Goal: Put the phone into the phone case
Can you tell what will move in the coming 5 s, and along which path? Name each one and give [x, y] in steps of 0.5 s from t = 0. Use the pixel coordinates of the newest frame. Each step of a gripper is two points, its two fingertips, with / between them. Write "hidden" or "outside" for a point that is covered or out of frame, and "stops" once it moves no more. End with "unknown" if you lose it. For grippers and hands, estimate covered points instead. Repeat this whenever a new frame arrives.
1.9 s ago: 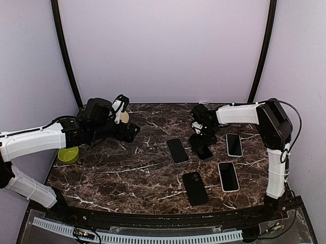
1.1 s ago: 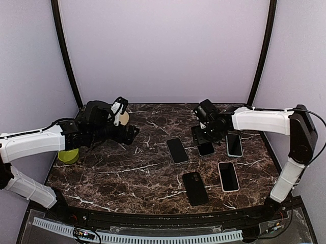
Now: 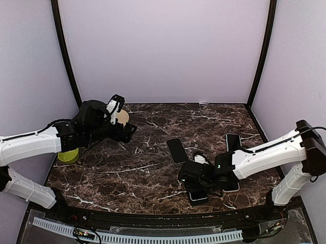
teal-edged black phone: [196, 184] [196, 187] [195, 188] [194, 188] [194, 189] [193, 189] stops
robot's left gripper: [117, 120]/[136, 128] [117, 120]/[136, 128] [115, 119]/[134, 127] [114, 119]/[133, 128] [114, 119]/[133, 128] [114, 119]/[133, 128] [114, 119]/[133, 128] [114, 118]/[134, 128] [149, 146]/[158, 161] [153, 154]/[163, 169] [146, 153]/[160, 163]
robot's right gripper: [188, 182]/[204, 179] [188, 185]/[204, 182] [188, 185]/[204, 182] [187, 186]/[204, 183] [186, 188]/[202, 184] [185, 190]/[201, 184] [185, 191]/[200, 185] [185, 193]/[205, 183] [204, 195]/[208, 193] [205, 195]/[206, 195] [188, 179]/[209, 170]

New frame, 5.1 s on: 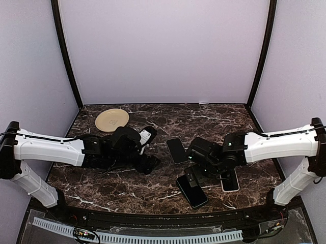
teal-edged black phone: [192, 191] [192, 191] [192, 191] [192, 191] [192, 191] [193, 191] [193, 191] [193, 190] [195, 189] [189, 176] [179, 153]
black phone case: [192, 192] [192, 192] [192, 192] [192, 192] [192, 191] [193, 191] [193, 191] [193, 191] [195, 190] [189, 177] [179, 154]
robot's left gripper: [145, 151]/[160, 162] [141, 149]/[158, 159] [137, 149]/[153, 157] [136, 151]/[153, 160] [143, 149]/[160, 158] [147, 156]/[163, 164] [154, 168]/[168, 176] [148, 166]/[162, 171] [148, 167]/[163, 170] [159, 161]/[174, 163] [170, 142]/[181, 146]
robot's right gripper: [188, 179]/[209, 170] [186, 180]/[207, 172] [184, 187]/[205, 179] [183, 200]/[204, 192] [187, 199]/[202, 192] [186, 200]/[202, 192] [183, 203]/[203, 192] [184, 201]/[203, 190] [189, 197]/[204, 189] [185, 187]/[200, 179] [173, 164]/[188, 155]

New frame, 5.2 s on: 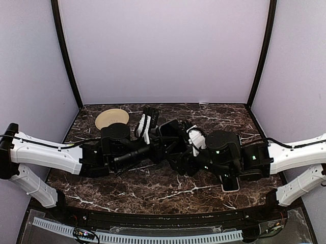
teal-edged black phone: [174, 142] [167, 145] [164, 154] [167, 157] [170, 160] [172, 162] [173, 163] [172, 167] [171, 172] [175, 181] [176, 187]
black phone case: [174, 142] [167, 146] [164, 155] [167, 157] [170, 161] [172, 162] [173, 164] [172, 167] [171, 172] [175, 182] [176, 188]
robot's left gripper: [172, 136]/[178, 140] [167, 138]/[169, 140] [166, 149]/[167, 152] [170, 150]/[170, 152] [173, 153]/[173, 155] [165, 148]/[170, 161] [168, 152]/[171, 161] [173, 158]/[174, 160] [172, 173]/[173, 174] [174, 183]/[176, 182] [173, 185]/[178, 182]
robot's right gripper: [167, 157]/[182, 146] [161, 162]/[175, 142] [178, 156]/[178, 134] [175, 170]/[174, 163] [175, 171]/[174, 169] [178, 179]/[178, 177] [178, 174]/[177, 172] [179, 175]/[179, 163] [186, 150]/[195, 143] [170, 160]/[180, 153] [167, 161]/[175, 155]

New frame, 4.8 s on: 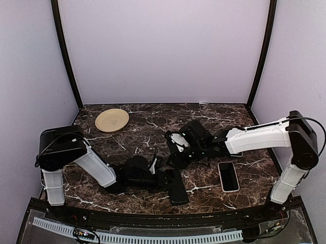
robot's left gripper: [175, 184]/[177, 183] [169, 185]/[176, 180] [158, 187]/[169, 180] [141, 180]/[153, 176] [150, 157]/[158, 157] [155, 165]/[162, 167] [161, 171]/[165, 174] [163, 173]/[167, 175] [162, 170]/[167, 173] [150, 155]/[156, 158] [145, 161]/[152, 164]
robot's right gripper: [168, 163]/[176, 157] [165, 158]/[172, 154] [164, 165]/[167, 163] [160, 173]/[163, 170] [171, 165]/[174, 163] [188, 204]/[188, 204] [182, 210]/[182, 209] [181, 208]/[181, 208] [181, 208]/[181, 207] [173, 198]/[191, 187] [177, 191]/[184, 187]

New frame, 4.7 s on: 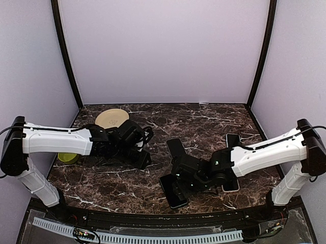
teal-edged black phone: [174, 191] [174, 191] [174, 191] [173, 191] [172, 191] [170, 186] [168, 180] [168, 176] [170, 181] [163, 193] [159, 196]
black phone case: [174, 191] [174, 191] [174, 191] [173, 191] [172, 191] [170, 186] [168, 181] [168, 177] [170, 182] [163, 193] [159, 196]
robot's left gripper: [144, 159]/[151, 162] [145, 161]/[152, 164] [145, 164]/[152, 167] [146, 166]/[153, 169] [145, 167]/[153, 170] [147, 170]/[158, 173] [150, 169]/[159, 167] [158, 165]/[161, 164] [164, 167]/[167, 168] [160, 183]/[162, 187] [151, 188]/[152, 193]
robot's right gripper: [175, 191]/[189, 183] [179, 194]/[185, 191] [169, 196]/[188, 185] [164, 201]/[184, 190] [165, 200]/[182, 191] [166, 197]/[182, 188] [160, 190]/[176, 181] [161, 187]/[178, 177] [165, 189]/[184, 174] [174, 193]/[175, 168] [160, 195]/[159, 182]

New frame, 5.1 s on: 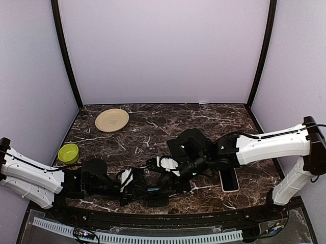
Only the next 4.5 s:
teal-edged black phone: [158, 196] [158, 196] [158, 195] [157, 194] [160, 192] [169, 189] [185, 189] [199, 184] [201, 185] [202, 186]
black phone case: [158, 197] [158, 196] [158, 196] [157, 195] [160, 193] [169, 189] [185, 189] [199, 185] [201, 185] [202, 186]
robot's left gripper: [151, 188]/[152, 193] [151, 185]/[152, 193] [150, 187]/[151, 190] [149, 186]/[150, 189] [152, 184]/[153, 186] [154, 179]/[154, 182] [143, 163]/[150, 178] [137, 163]/[146, 176] [136, 162]/[145, 174] [128, 157]/[141, 170]
robot's right gripper: [158, 193]/[158, 185] [158, 191]/[157, 187] [158, 191]/[158, 186] [160, 191]/[160, 188] [162, 192]/[162, 181] [163, 189]/[163, 186] [183, 186]/[183, 185] [199, 179]/[200, 179] [202, 178]/[208, 177] [206, 166]/[217, 164]

